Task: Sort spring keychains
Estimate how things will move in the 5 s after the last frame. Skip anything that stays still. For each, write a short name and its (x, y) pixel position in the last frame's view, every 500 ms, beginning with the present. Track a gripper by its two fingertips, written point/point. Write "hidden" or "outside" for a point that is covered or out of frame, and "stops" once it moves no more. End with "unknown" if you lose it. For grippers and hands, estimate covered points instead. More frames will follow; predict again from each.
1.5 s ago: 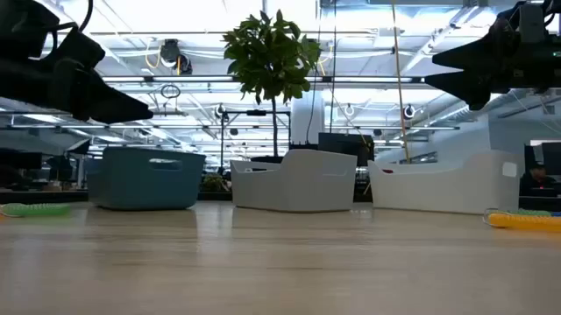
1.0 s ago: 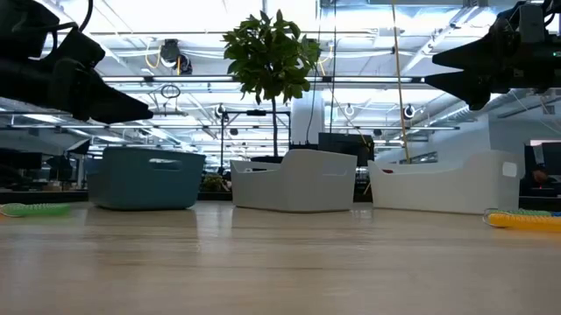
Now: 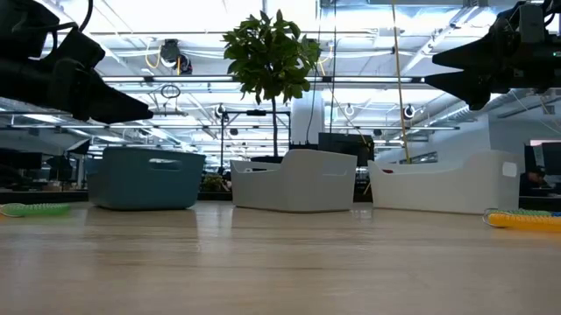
robot's right gripper: (432, 58)/(427, 76) (432, 58)/(427, 76) (432, 58)/(427, 76) (432, 58)/(427, 76) (432, 58)/(427, 76) (432, 58)/(427, 76) (432, 58)/(427, 76) (432, 57)/(427, 77) (428, 48)/(426, 71) (409, 13)/(413, 33) (411, 0)/(410, 16)

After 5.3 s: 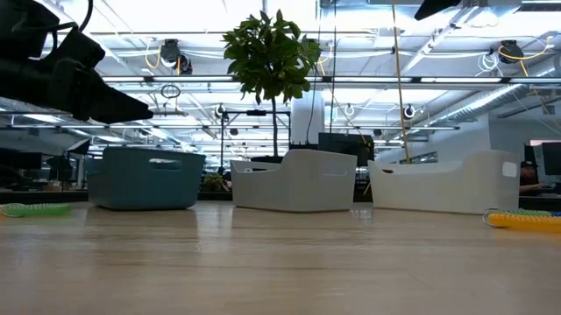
robot's right gripper: outside/(416, 15) (437, 3)/(420, 29) (501, 11)/(464, 38) outside/(514, 40) outside/(511, 44) outside/(521, 84) outside/(511, 139) outside/(531, 180) outside/(534, 214) outside/(530, 217) outside/(547, 221)

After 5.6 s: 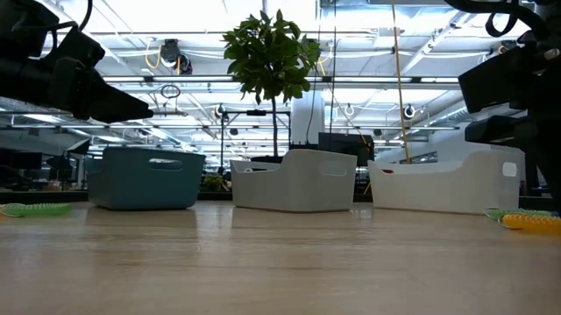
yellow spring keychain: (538, 223) (527, 152) (501, 62) (461, 22) (420, 39) (415, 47) (423, 83) (431, 119) (437, 147) hidden hidden
robot's right gripper: outside (541, 138)/(541, 138) (497, 38)/(497, 38) (457, 11)/(457, 11) (417, 33)/(417, 33) (412, 39)/(412, 39) (424, 62)/(424, 62) (436, 111)/(436, 111) (432, 148)/(432, 148) (438, 174)/(438, 174) (432, 176)/(439, 176)

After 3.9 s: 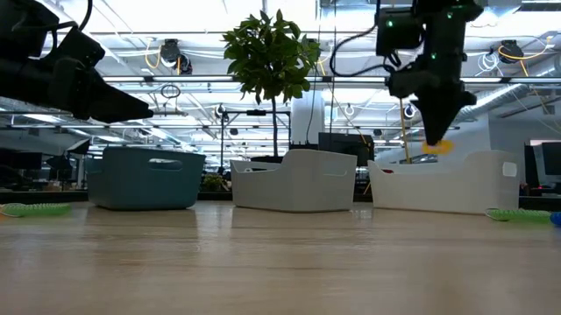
robot's right gripper: (431, 140)/(431, 140) (438, 170)/(438, 170) (434, 176)/(439, 176) (426, 176)/(436, 175) (420, 161)/(430, 162) (424, 106)/(431, 111) (467, 67)/(466, 77) (490, 53)/(486, 66) (555, 16)/(541, 38) outside outside

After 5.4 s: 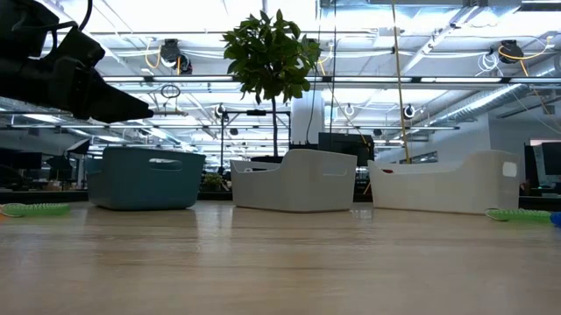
yellow spring keychain: hidden hidden hidden hidden hidden hidden hidden hidden hidden (475, 29) (388, 44)
robot's right gripper: outside outside outside outside outside outside outside outside outside (443, 43)/(443, 43) (385, 56)/(385, 56)

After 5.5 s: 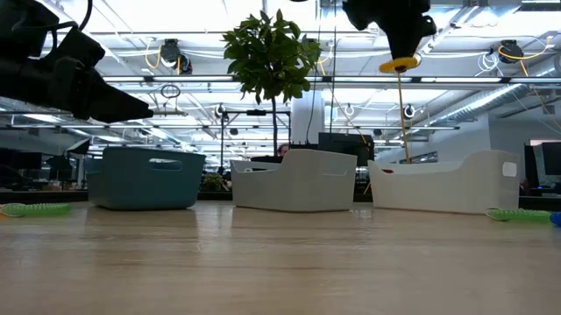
yellow spring keychain: (400, 65) (411, 104) (423, 141) (433, 167) hidden hidden hidden hidden hidden hidden hidden
robot's right gripper: (404, 68)/(404, 68) (419, 103)/(419, 103) (429, 137)/(429, 137) (438, 165)/(438, 165) (445, 184)/(445, 184) (443, 190)/(450, 187) (437, 189)/(453, 183) (423, 167)/(439, 166) (419, 112)/(426, 118) (443, 70)/(436, 87) (503, 46)/(494, 71)

